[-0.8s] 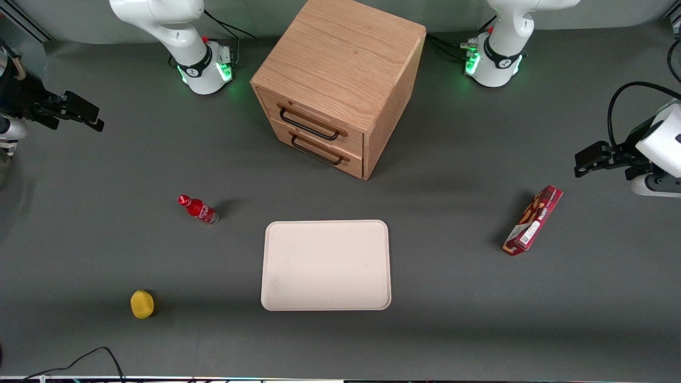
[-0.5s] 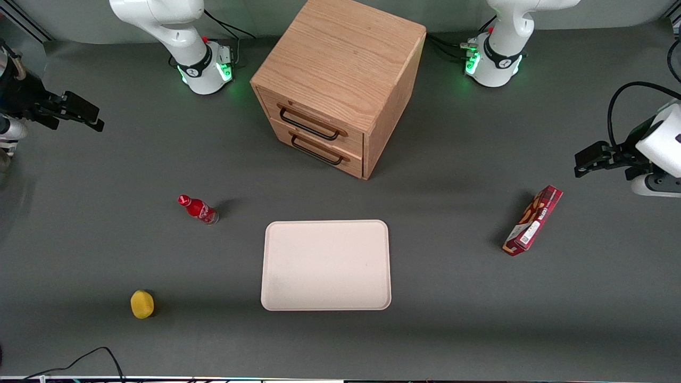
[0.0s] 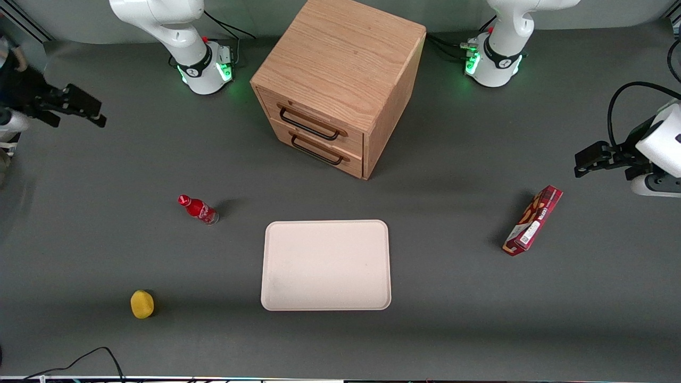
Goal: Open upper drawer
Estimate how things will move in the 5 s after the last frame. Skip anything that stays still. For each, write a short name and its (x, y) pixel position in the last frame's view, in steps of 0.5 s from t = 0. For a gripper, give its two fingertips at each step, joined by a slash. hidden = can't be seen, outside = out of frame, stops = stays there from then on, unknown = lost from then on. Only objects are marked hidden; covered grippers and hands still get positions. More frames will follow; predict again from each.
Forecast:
wooden upper drawer with black handle: (330, 86) (330, 86) (330, 86) (330, 86) (330, 86) (330, 86) (330, 86) (329, 87) (325, 94) (314, 114) (305, 129)
gripper: (62, 123)/(105, 123) (159, 96)/(200, 78) (217, 113)/(243, 81) (262, 150)/(281, 118) (283, 155)/(301, 125) (290, 153)/(308, 125) (291, 149)/(308, 121) (289, 153)/(306, 126) (282, 161)/(300, 134) (266, 184)/(285, 157) (257, 202)/(276, 174)

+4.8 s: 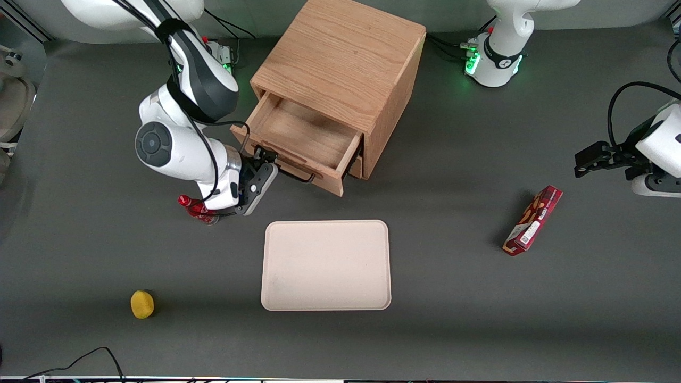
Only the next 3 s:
wooden upper drawer with black handle: (308, 124) (299, 139) (291, 153) (285, 163) stops
gripper: (258, 195)/(277, 167) (250, 216)/(269, 188) (234, 230)/(253, 201) (207, 217)/(232, 186) (129, 146)/(174, 132) (55, 135)/(97, 136) (69, 131)/(108, 133)

